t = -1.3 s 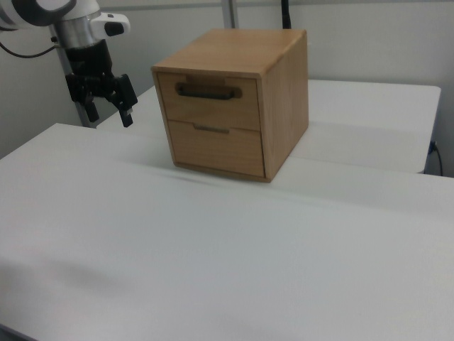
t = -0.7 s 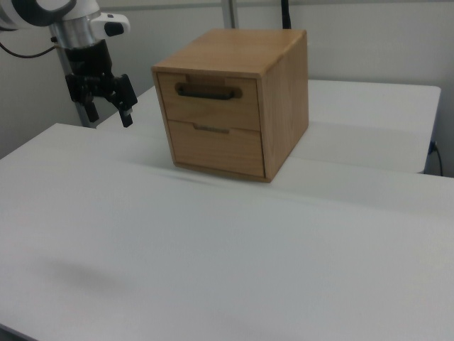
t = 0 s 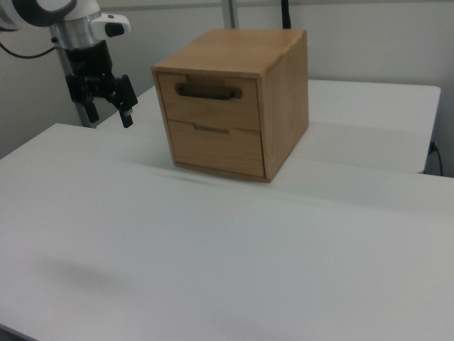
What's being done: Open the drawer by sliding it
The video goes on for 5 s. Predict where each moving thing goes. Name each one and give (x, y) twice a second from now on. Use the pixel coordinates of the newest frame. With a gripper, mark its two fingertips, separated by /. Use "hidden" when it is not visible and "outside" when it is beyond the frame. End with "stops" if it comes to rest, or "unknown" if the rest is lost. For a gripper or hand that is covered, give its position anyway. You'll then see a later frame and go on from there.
wooden drawer with black handle: (223, 87) (223, 87) (223, 87) (223, 87) (223, 87) (223, 87) (223, 87) (223, 87) (216, 94) (202, 108) (188, 121)
gripper: (129, 126)/(98, 122) (129, 119)/(105, 107) (149, 107)/(147, 81) (175, 89)/(176, 77) (202, 92)/(203, 78) (206, 93)/(207, 79) (214, 91)/(215, 78) (213, 100)/(214, 87) (211, 101)/(212, 95) (197, 114)/(198, 108) (174, 133)/(175, 128)

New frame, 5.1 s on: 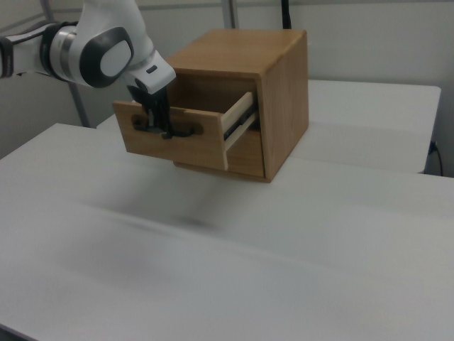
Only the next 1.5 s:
wooden drawer with black handle: (186, 124) (179, 128) (174, 131) (174, 131)
gripper: (169, 137)/(170, 132) (146, 149)/(147, 144) (127, 141)/(126, 122) (111, 123)/(98, 108)

